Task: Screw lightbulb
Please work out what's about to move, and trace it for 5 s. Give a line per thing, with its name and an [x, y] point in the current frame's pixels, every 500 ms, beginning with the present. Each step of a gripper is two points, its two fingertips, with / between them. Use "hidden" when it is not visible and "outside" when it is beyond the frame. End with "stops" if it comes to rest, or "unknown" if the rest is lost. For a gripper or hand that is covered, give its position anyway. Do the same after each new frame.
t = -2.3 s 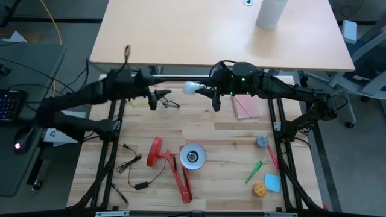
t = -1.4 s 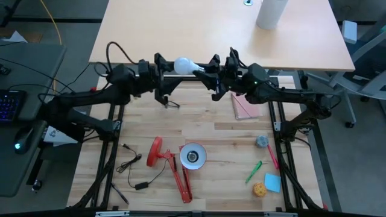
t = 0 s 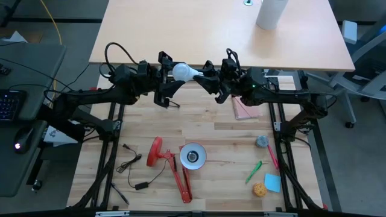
white lightbulb: [186, 72] [188, 73] [181, 74] [182, 105] [183, 139] [188, 159] [192, 158] stops
robot's left gripper: [187, 67]/[186, 82] [188, 68]/[187, 79] [177, 62]/[178, 72] [186, 105]/[183, 113] [186, 136]/[181, 144] [201, 154]/[197, 163] [197, 152]/[195, 161] [195, 153]/[193, 161] stops
robot's right gripper: [194, 74]/[192, 70] [194, 75]/[191, 68] [200, 74]/[197, 66] [202, 99]/[203, 90] [211, 108]/[214, 100] [215, 125]/[216, 115] [218, 132]/[218, 121] [217, 129]/[218, 119] [209, 139]/[209, 129] [200, 155]/[200, 155] [195, 155]/[195, 155]

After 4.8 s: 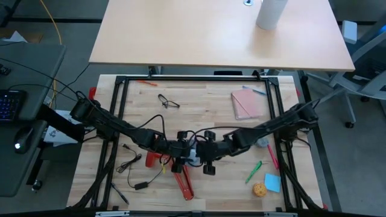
robot's left gripper: [194, 151]/[193, 159] [194, 151]/[193, 160] [195, 148]/[192, 161] [177, 136]/[176, 149] [175, 144]/[175, 156] [181, 147]/[180, 160] [182, 147]/[181, 159] [182, 146]/[181, 158] [181, 145]/[180, 158] [170, 140]/[170, 150] [185, 152]/[185, 152]
robot's right gripper: [196, 156]/[196, 156] [195, 155]/[195, 155] [194, 153]/[194, 153] [193, 152]/[193, 152] [201, 160]/[201, 160] [198, 161]/[198, 161] [195, 157]/[195, 157] [196, 158]/[196, 158] [199, 157]/[199, 157] [202, 154]/[202, 154] [196, 146]/[196, 146]

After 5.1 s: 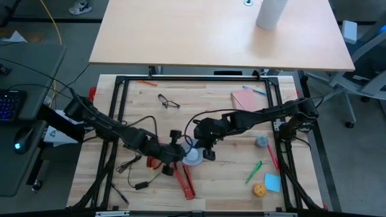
robot's left gripper: [187, 155]/[187, 155] [189, 162]/[189, 162] [191, 158]/[191, 158] [190, 162]/[190, 162] [191, 161]/[191, 161] [191, 157]/[191, 157] [190, 155]/[190, 155] [190, 146]/[190, 146] [188, 132]/[188, 132] [189, 154]/[189, 154] [192, 156]/[192, 156]
robot's right gripper: [195, 147]/[195, 147] [194, 146]/[194, 146] [191, 145]/[191, 145] [192, 144]/[192, 144] [193, 145]/[193, 145] [195, 149]/[195, 149] [195, 152]/[195, 152] [197, 156]/[197, 156] [199, 156]/[199, 156] [197, 141]/[197, 141] [195, 140]/[195, 140]

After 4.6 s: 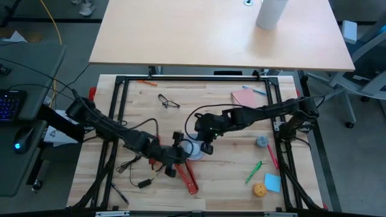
red desk lamp: [181, 159] [181, 159] [181, 156] [181, 150] [180, 143] [179, 139] stops
robot's left gripper: [190, 155]/[190, 155] [193, 154]/[193, 154] [191, 149]/[191, 149] [190, 144]/[190, 144] [189, 132]/[189, 132] [184, 127]/[184, 127] [184, 147]/[184, 147] stops
robot's right gripper: [196, 139]/[196, 139] [193, 141]/[193, 141] [193, 144]/[193, 144] [196, 145]/[196, 145] [198, 152]/[198, 152] [199, 144]/[199, 144] [197, 134]/[197, 134] [194, 132]/[194, 132] stops

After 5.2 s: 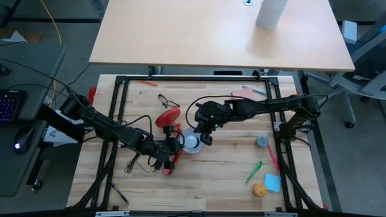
white lightbulb: [191, 142] [191, 142] [191, 141] [192, 140] [192, 139] [193, 139] [193, 139] [193, 137] [193, 135] [195, 132] [196, 132]
red desk lamp: [179, 139] [179, 139] [179, 138] [179, 138] [180, 138] [180, 138] [180, 138] [180, 136] [182, 132] [184, 127] [185, 126]
robot's left gripper: [184, 146]/[184, 146] [183, 149]/[183, 149] [186, 147]/[186, 147] [188, 143]/[188, 143] [188, 146]/[188, 146] [190, 145]/[190, 145] [190, 146]/[190, 146] [191, 143]/[191, 143] [191, 139]/[191, 139] [190, 127]/[190, 127] [185, 123]/[185, 123]
robot's right gripper: [194, 131]/[194, 131] [194, 133]/[194, 133] [192, 137]/[192, 137] [192, 134]/[192, 134] [193, 131]/[193, 131] [195, 131]/[195, 131] [195, 132]/[195, 132] [195, 135]/[195, 135] [198, 139]/[198, 139] [197, 147]/[197, 147] [203, 131]/[203, 131]

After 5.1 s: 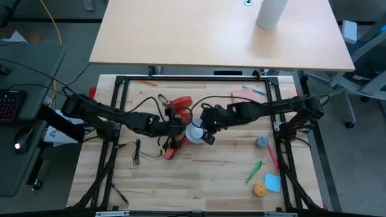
red desk lamp: [185, 126] [185, 126] [185, 126] [185, 126] [185, 126] [186, 123] [188, 118] stops
robot's left gripper: [186, 126]/[186, 126] [191, 140]/[191, 140] [193, 136]/[193, 136] [196, 138]/[196, 138] [194, 134]/[194, 134] [194, 128]/[194, 128] [191, 119]/[191, 119] [180, 116]/[180, 116] [179, 125]/[179, 125] [171, 122]/[171, 122] [168, 122]/[168, 123]
robot's right gripper: [202, 128]/[202, 128] [198, 119]/[198, 119] [199, 124]/[199, 124] [199, 123]/[199, 123] [198, 125]/[198, 125] [202, 132]/[202, 132] [203, 141]/[203, 141] [212, 127]/[212, 127] [220, 124]/[220, 124] [224, 120]/[224, 120] [225, 116]/[225, 116]

